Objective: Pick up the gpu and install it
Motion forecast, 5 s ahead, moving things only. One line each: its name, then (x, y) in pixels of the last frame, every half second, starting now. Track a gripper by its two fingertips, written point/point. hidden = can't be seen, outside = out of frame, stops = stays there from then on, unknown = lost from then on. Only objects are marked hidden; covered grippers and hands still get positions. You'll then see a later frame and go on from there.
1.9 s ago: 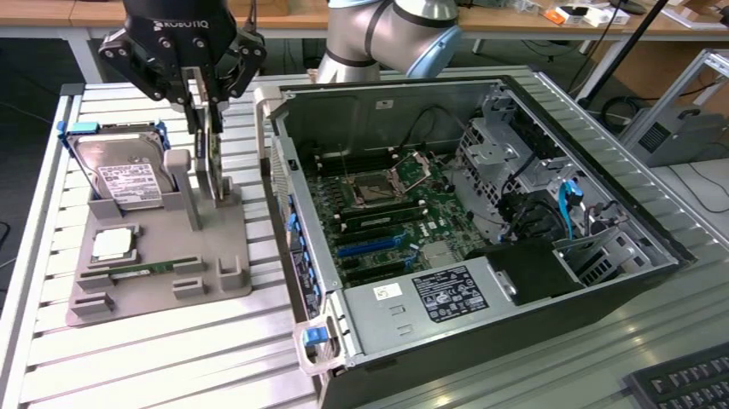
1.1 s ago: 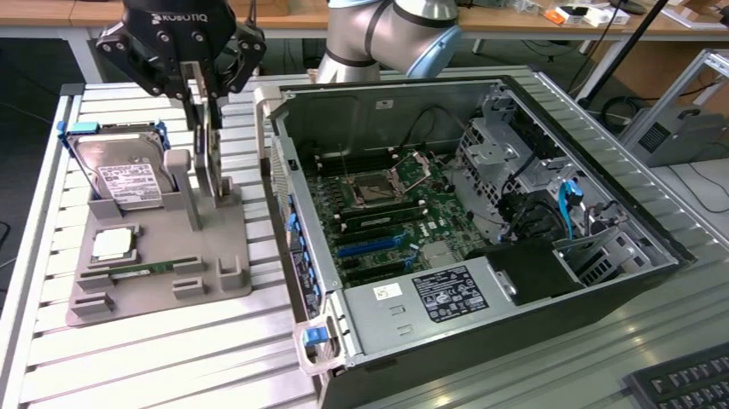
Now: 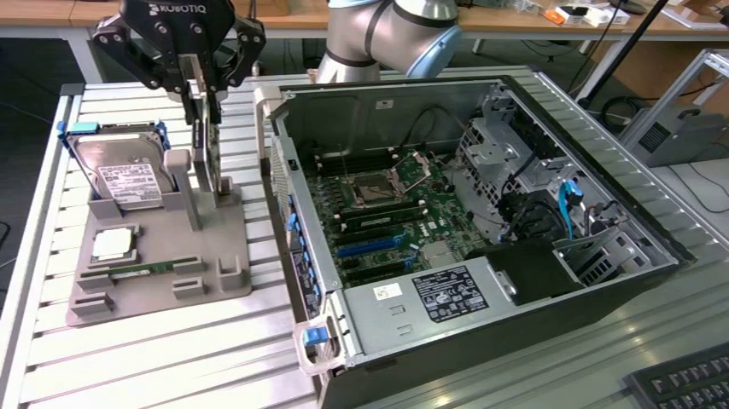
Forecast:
graphics card: (204, 131) (204, 129) (204, 128) (204, 127) (205, 126) (211, 125) (216, 125) (219, 125) (223, 125) stops
gripper: (213, 115)/(195, 116) (212, 114)/(195, 115) (212, 113)/(194, 114) (212, 113)/(194, 114) (214, 113)/(196, 114) (221, 113)/(203, 114) (224, 113)/(207, 114) (227, 113)/(210, 114) (232, 113)/(214, 114) stops

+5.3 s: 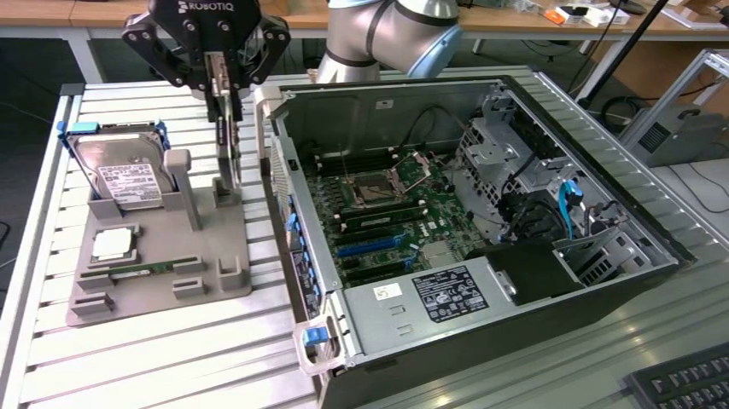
graphics card: (227, 124) (227, 124) (228, 124) (230, 124) (231, 124) (232, 124) (234, 124) (236, 124) (238, 124) stops
gripper: (234, 113)/(217, 114) (235, 113)/(218, 114) (237, 113)/(219, 114) (238, 113)/(220, 114) (239, 113)/(222, 114) (240, 113)/(223, 113) (241, 113)/(224, 113) (243, 113)/(226, 113) (245, 113)/(227, 113) stops

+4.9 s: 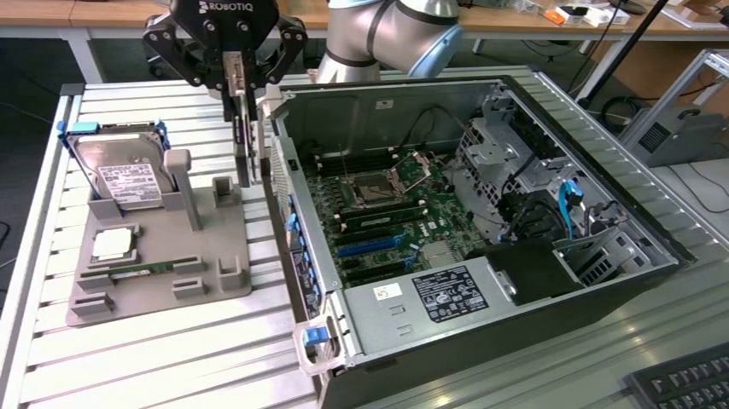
graphics card: (243, 123) (244, 123) (247, 123) (251, 123) (252, 123) (253, 123) (254, 123) stops
gripper: (249, 112)/(232, 113) (250, 112)/(233, 113) (252, 113)/(235, 113) (257, 113)/(240, 114) (258, 113)/(241, 114) (259, 113)/(243, 114) stops

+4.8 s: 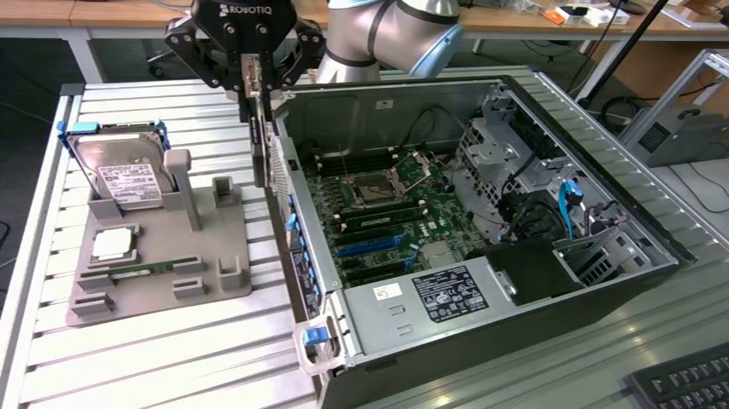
graphics card: (259, 123) (260, 123) (261, 123) (263, 123) (264, 123) (266, 123) (268, 123) (271, 123) (273, 123) stops
gripper: (264, 113)/(248, 114) (265, 113)/(249, 114) (267, 113)/(250, 114) (268, 113)/(251, 114) (269, 113)/(252, 114) (271, 113)/(254, 114) (273, 113)/(256, 114) (275, 113)/(259, 114) (277, 113)/(261, 114) (280, 113)/(263, 114) (284, 113)/(268, 114)

